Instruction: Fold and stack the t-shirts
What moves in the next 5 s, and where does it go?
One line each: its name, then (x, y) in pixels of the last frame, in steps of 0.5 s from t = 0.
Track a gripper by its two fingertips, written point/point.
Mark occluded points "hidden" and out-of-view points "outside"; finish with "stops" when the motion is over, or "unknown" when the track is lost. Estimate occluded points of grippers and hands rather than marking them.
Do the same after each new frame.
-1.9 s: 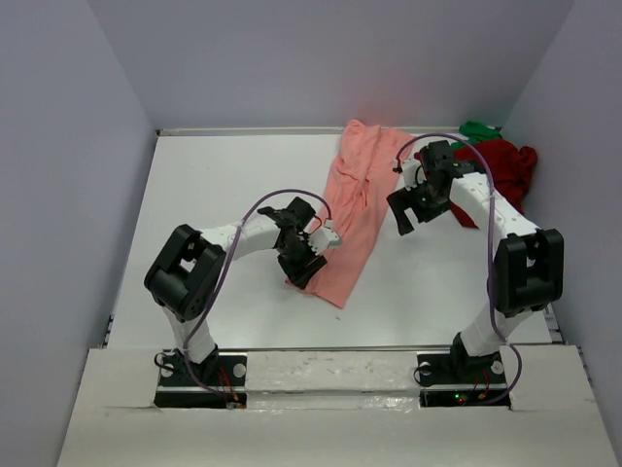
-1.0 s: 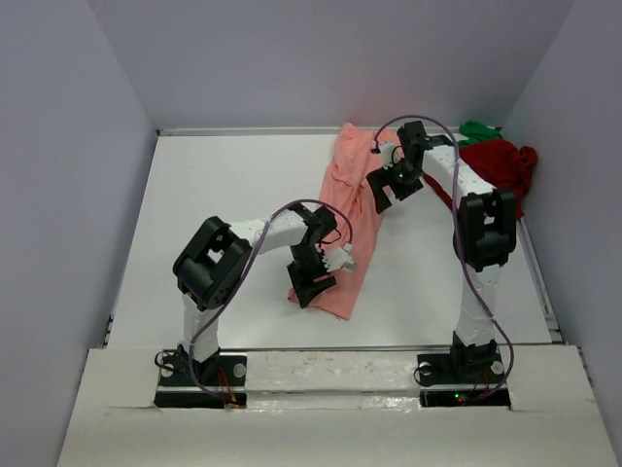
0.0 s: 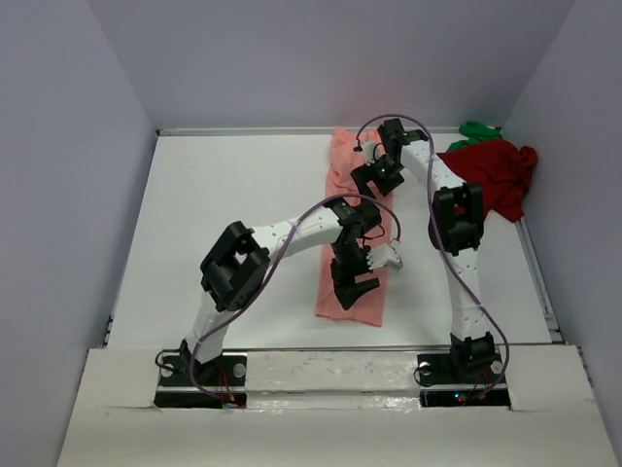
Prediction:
pink t-shirt: (355, 226) (355, 218) (355, 214) stops
left gripper: (378, 283)/(371, 267) (305, 203)/(291, 193) (297, 193)/(282, 184) (305, 201)/(291, 192) (308, 211)/(294, 201) (257, 189)/(242, 184) (235, 182)/(218, 180) stops
right gripper: (369, 199)/(386, 194) (363, 194)/(379, 183) (367, 204)/(384, 192) (373, 219)/(391, 205) (370, 258)/(383, 241) (354, 272)/(363, 261) (343, 288)/(351, 277) (338, 299)/(344, 287) (339, 297)/(344, 287) (340, 289)/(343, 285) (332, 272)/(336, 268)

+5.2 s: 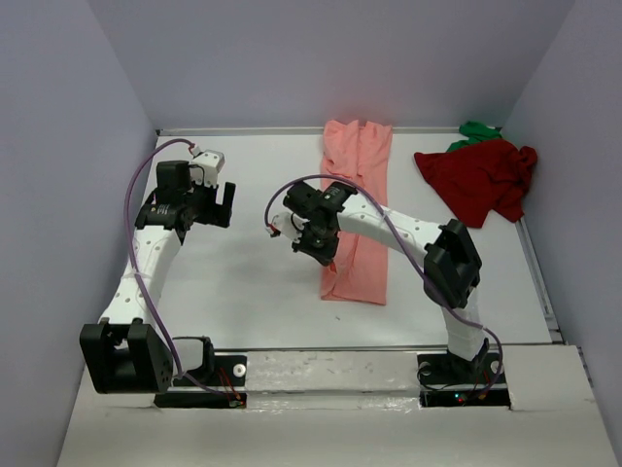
right gripper: (328, 265)/(332, 261) (318, 255)/(323, 252) (324, 258)/(329, 255) (330, 262)/(335, 258) (345, 271)/(350, 267) (359, 285)/(363, 277) (363, 284)/(367, 272) (353, 260)/(357, 252) (343, 253)/(347, 249) (350, 272)/(354, 268) (359, 275)/(362, 271)

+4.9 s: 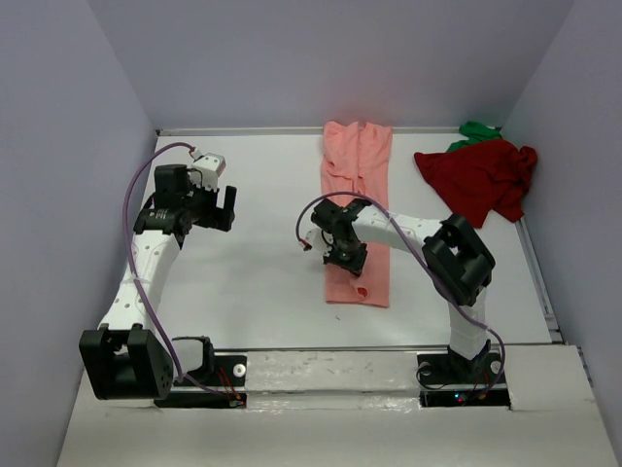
right gripper: (358, 276)/(361, 272) (365, 269)/(368, 265) (344, 248)/(349, 245) (349, 264)/(353, 261) (353, 280)/(357, 276) (359, 292)/(362, 288) (370, 287)/(373, 283) (357, 277)/(361, 273) (348, 284)/(352, 280) (358, 290)/(362, 286) (368, 286)/(371, 282)

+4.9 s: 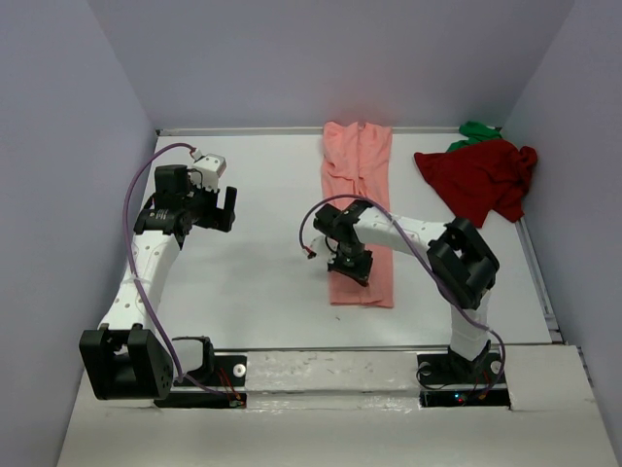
left gripper: (231, 187)/(215, 185) (233, 189)/(216, 186) (255, 191)/(238, 187) (303, 195)/(289, 185) (355, 193)/(343, 182) (367, 203)/(356, 192) (373, 205)/(363, 193) (377, 204)/(367, 192) (380, 196)/(369, 186) (371, 186)/(360, 176) (366, 182)/(355, 171)
right gripper: (364, 286)/(368, 282) (379, 278)/(384, 270) (391, 263)/(399, 252) (402, 258)/(414, 246) (450, 237)/(466, 233) (453, 243)/(469, 238) (451, 245)/(467, 241) stops

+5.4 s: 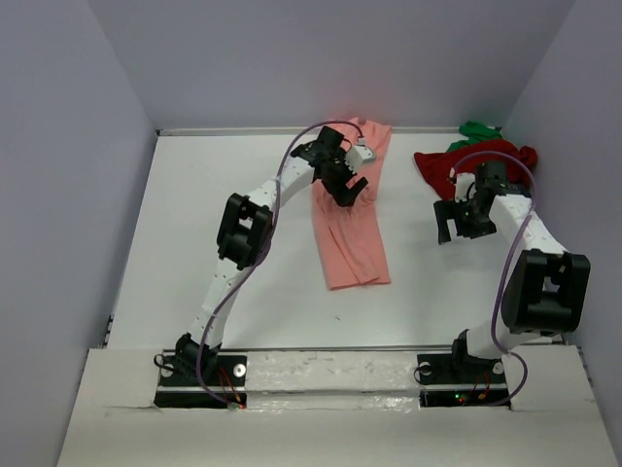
left gripper: (364, 180)/(353, 169) (298, 178)/(285, 171) (232, 176)/(217, 172) (219, 173)/(203, 170) (210, 172)/(195, 170) (210, 175)/(194, 173) (204, 180)/(188, 178) (200, 180)/(184, 180) (195, 180)/(179, 180) (192, 183)/(175, 183) (193, 184)/(176, 185)
right gripper: (444, 242)/(462, 236) (412, 200)/(429, 193) (380, 159)/(397, 150) (368, 169)/(385, 160) (360, 182)/(379, 172) (361, 189)/(379, 178) (359, 181)/(378, 173) (360, 173)/(378, 166) (362, 169)/(378, 162) (360, 164)/(375, 157) (367, 166)/(379, 158)

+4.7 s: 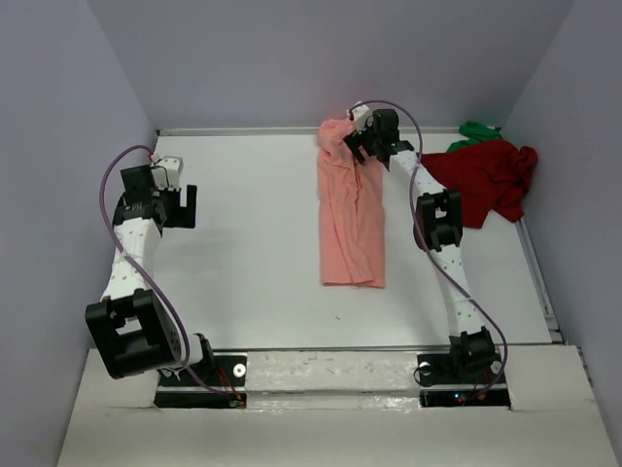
left gripper: (191, 186)/(175, 186) (193, 183)/(176, 184) (247, 194)/(230, 189) (306, 224)/(293, 217) (347, 252)/(337, 243) (339, 260)/(329, 252) (342, 261)/(332, 253) (345, 262)/(336, 255) (343, 258)/(335, 251) (333, 249)/(324, 243) (335, 249)/(327, 243)
right gripper: (360, 161)/(372, 154) (371, 169)/(383, 161) (397, 187)/(411, 177) (397, 234)/(413, 223) (390, 269)/(406, 258) (385, 273)/(398, 268) (385, 281)/(396, 276) (385, 283)/(396, 279) stops

